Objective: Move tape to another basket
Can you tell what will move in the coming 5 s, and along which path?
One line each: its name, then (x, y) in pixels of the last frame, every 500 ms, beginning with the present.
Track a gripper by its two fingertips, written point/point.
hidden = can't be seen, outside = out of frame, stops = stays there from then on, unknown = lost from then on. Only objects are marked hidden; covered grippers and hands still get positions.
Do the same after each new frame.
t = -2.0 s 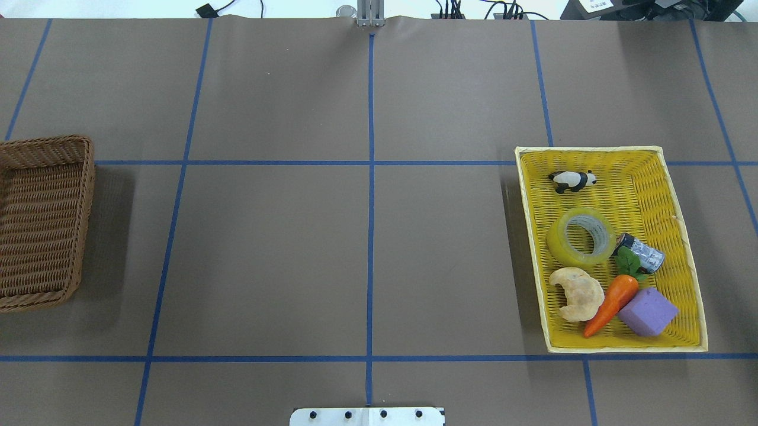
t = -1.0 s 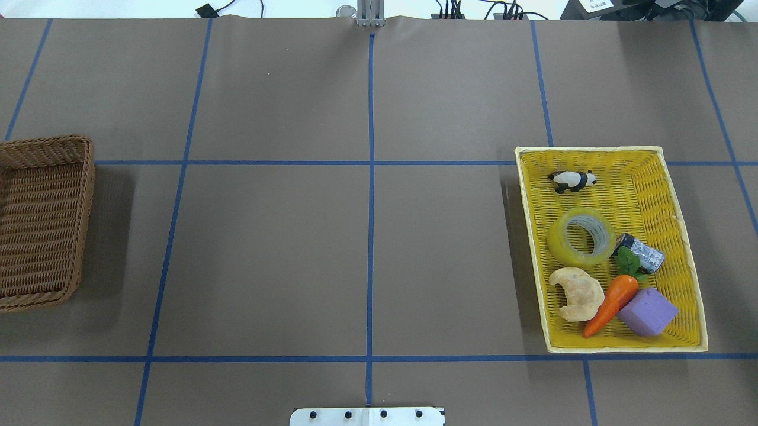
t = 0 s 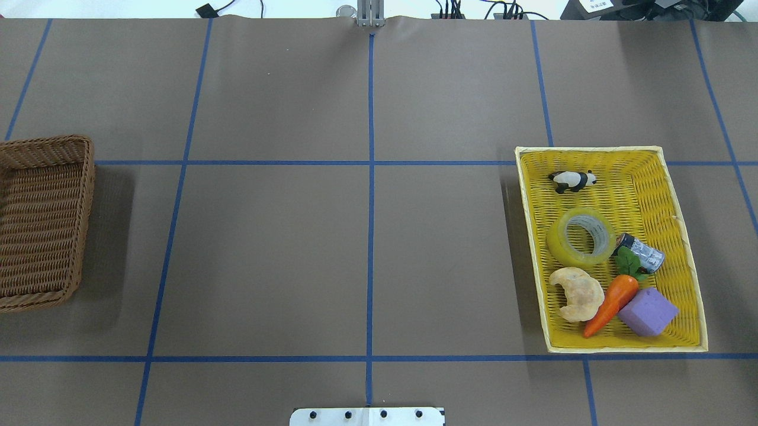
yellow tape roll: (582, 238) (582, 238) (582, 238) (582, 238) (582, 238) (581, 240) (582, 234) (574, 217) (533, 200) (488, 211) (430, 228)
robot's right gripper: outside (755, 186)/outside (642, 199)/(667, 174) (597, 225)/(622, 199) (594, 236)/(616, 214) (591, 239)/(604, 227) (591, 229)/(597, 224) (573, 192)/(579, 189) (536, 184)/(541, 183) (500, 214)/(505, 213) (447, 228)/(455, 227)

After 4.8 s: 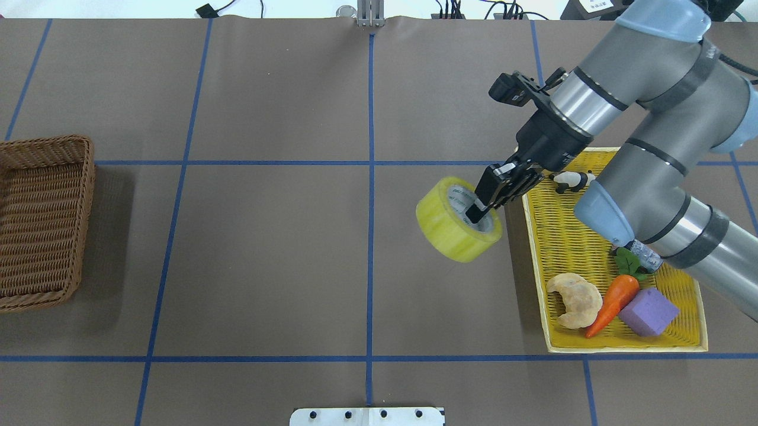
yellow tape roll: (458, 220) (398, 236) (365, 240) (341, 240) (322, 240) (310, 239) (301, 239) (299, 243) (301, 244) (299, 241) (296, 240)
robot's left gripper: outside outside/(1, 145) outside/(21, 138) (42, 145)/(73, 129) (109, 157)/(133, 133) (183, 170)/(200, 137) (251, 194)/(252, 151) (281, 214)/(276, 170) (280, 222)/(272, 176) (286, 233)/(278, 190) (291, 239)/(285, 203)
robot's right gripper: (473, 220)/(480, 218) (414, 237)/(423, 236) (381, 244)/(390, 243) (353, 245)/(360, 246) (333, 247)/(340, 250) (320, 248)/(326, 252) (311, 247)/(315, 253) (301, 257)/(305, 264) (306, 258)/(309, 265) (304, 255)/(307, 262) (301, 252)/(305, 260)

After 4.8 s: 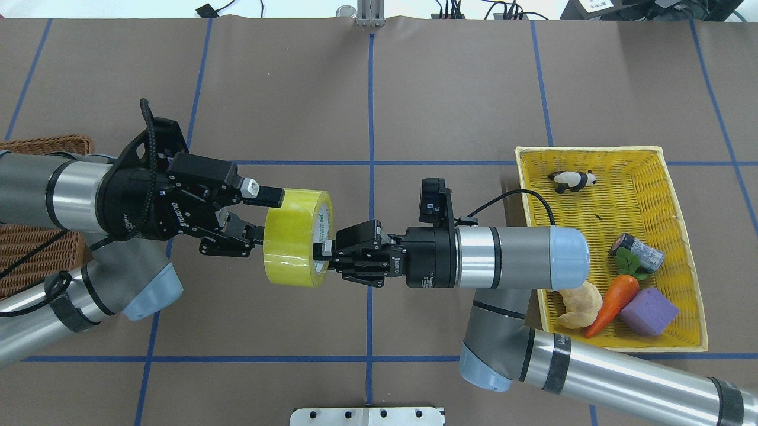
yellow tape roll: (297, 238) (294, 243) (291, 249) (279, 245) (249, 209) (210, 165) (113, 142) (65, 129) (30, 142) (6, 178) (18, 196)
robot's left gripper: (288, 238)/(282, 198) (293, 238)/(289, 209) (293, 234)/(291, 223) (286, 236)/(283, 225) (255, 203)/(252, 192) (180, 131)/(177, 120) (110, 128)/(110, 120) (63, 119)/(66, 114) (27, 137)/(34, 133) (22, 181)/(30, 178) (42, 212)/(51, 209)
robot's right gripper: (302, 252)/(305, 260) (300, 254)/(303, 261) (302, 242)/(309, 270) (340, 247)/(344, 283) (361, 230)/(370, 253) (384, 189)/(404, 201) (469, 138)/(495, 150) (564, 134)/(592, 134) (648, 139)/(679, 128) (708, 146)/(743, 131) (715, 152)/(751, 138)

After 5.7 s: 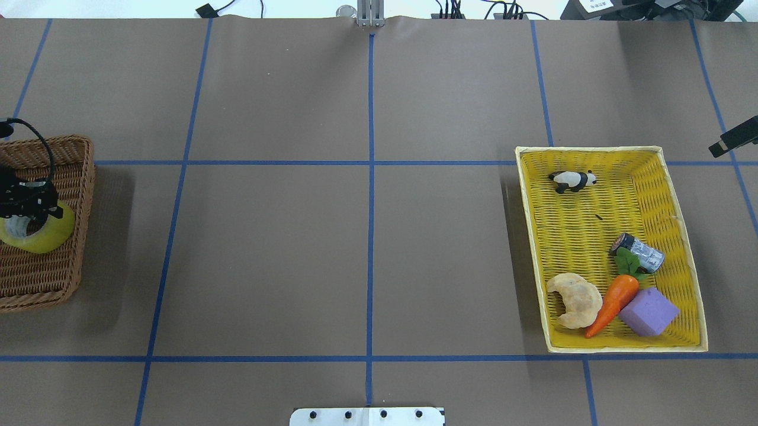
robot's left gripper: (52, 219)/(65, 216) (19, 204)/(60, 194) outside/(16, 158) outside outside outside outside outside stops
robot's right gripper: (713, 153)/(749, 141) (711, 152)/(746, 140) (740, 135)/outside outside outside outside outside outside outside outside outside

